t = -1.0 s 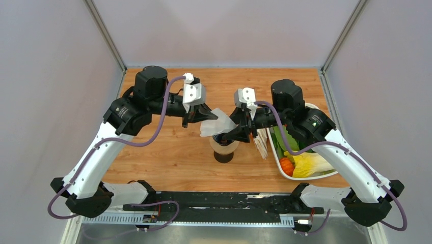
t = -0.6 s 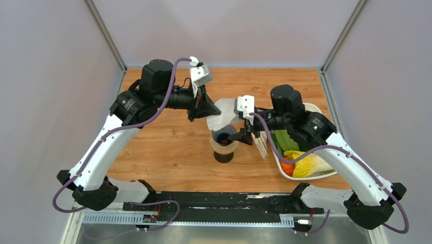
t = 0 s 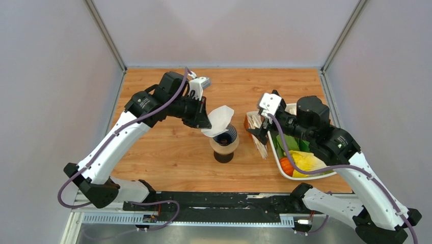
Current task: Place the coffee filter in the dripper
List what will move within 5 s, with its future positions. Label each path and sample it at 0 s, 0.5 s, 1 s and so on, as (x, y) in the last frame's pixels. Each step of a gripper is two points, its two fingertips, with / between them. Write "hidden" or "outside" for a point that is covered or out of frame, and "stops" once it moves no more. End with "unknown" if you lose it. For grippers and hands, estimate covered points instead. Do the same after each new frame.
white paper coffee filter: (219, 121) (224, 127) (224, 131) stops
robot's left gripper: (211, 127)/(211, 127) (215, 132)/(215, 132) (203, 117)/(211, 120) (215, 126)/(216, 127) (217, 131)/(217, 131) (216, 132)/(216, 132) (216, 132)/(216, 132) (216, 132)/(218, 133) (206, 118)/(211, 122) (163, 94)/(174, 98) (154, 125)/(166, 128)
robot's right gripper: (246, 129)/(258, 106) (240, 130)/(251, 109) (235, 128)/(240, 115) (227, 134)/(230, 127) (225, 137)/(227, 130) (228, 141)/(230, 134) (227, 141)/(230, 132) (224, 138)/(228, 125) (230, 129)/(238, 110) (262, 104)/(279, 93) (272, 117)/(290, 111)

